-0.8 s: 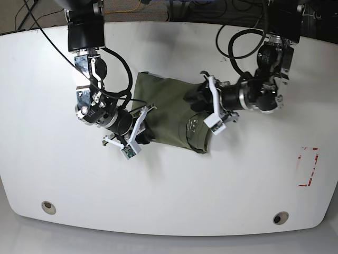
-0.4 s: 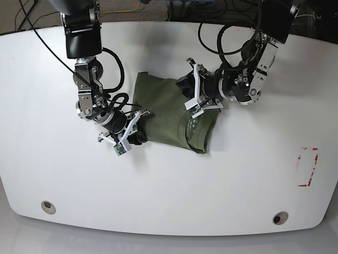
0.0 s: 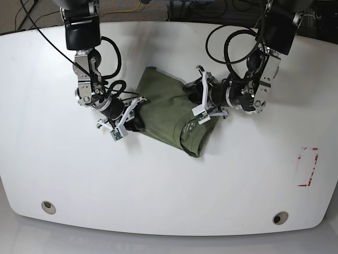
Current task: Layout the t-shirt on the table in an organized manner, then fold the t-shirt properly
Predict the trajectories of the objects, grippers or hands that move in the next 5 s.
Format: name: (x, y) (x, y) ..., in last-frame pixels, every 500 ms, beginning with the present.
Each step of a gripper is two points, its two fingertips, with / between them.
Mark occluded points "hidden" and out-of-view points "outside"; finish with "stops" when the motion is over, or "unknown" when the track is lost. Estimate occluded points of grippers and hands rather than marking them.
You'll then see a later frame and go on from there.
olive green t-shirt: (176, 112) (181, 113) (188, 110) (192, 111) (192, 111) (199, 110) (234, 105) (271, 98) (309, 104) (317, 105) (319, 105)
robot's left gripper: (191, 101)/(186, 94) (204, 119)/(200, 113) (209, 139)/(204, 132) (199, 153)/(194, 145) (178, 144)/(170, 138) (165, 116)/(158, 111) (205, 108)/(199, 103) (249, 96)/(244, 89) (294, 95)/(288, 90) (315, 87)/(309, 83) (314, 120)/(307, 116)
robot's right gripper: (142, 129)/(139, 130) (152, 104)/(149, 106) (163, 98)/(160, 100) (142, 115)/(139, 117) (103, 129)/(99, 131) (102, 127)/(98, 129) (103, 126)/(99, 128) (105, 125)/(101, 127) (107, 123)/(103, 125) (108, 123)/(103, 125) (113, 122)/(109, 124)

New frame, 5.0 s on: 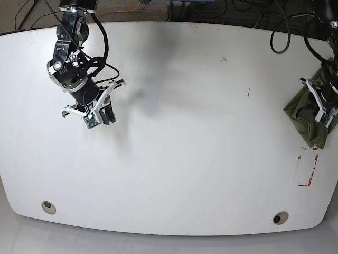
olive green t-shirt: (319, 105) (319, 105) (319, 105) (323, 99) (328, 93) (331, 88) stops
robot's left gripper: (314, 120)/(307, 116) outside/(333, 128) outside/(335, 106) outside outside outside outside (294, 147)/(285, 145) (265, 90)/(256, 88) (247, 39)/(238, 36) outside
robot's right gripper: (113, 122)/(109, 124) (116, 121)/(112, 122) (117, 119)/(113, 121) (116, 119)/(112, 121) (121, 114)/(117, 116) (121, 113)/(117, 115) (117, 128)/(113, 131) (106, 126)/(102, 128) (103, 89)/(99, 90) (97, 52)/(93, 53) (101, 8)/(97, 9)

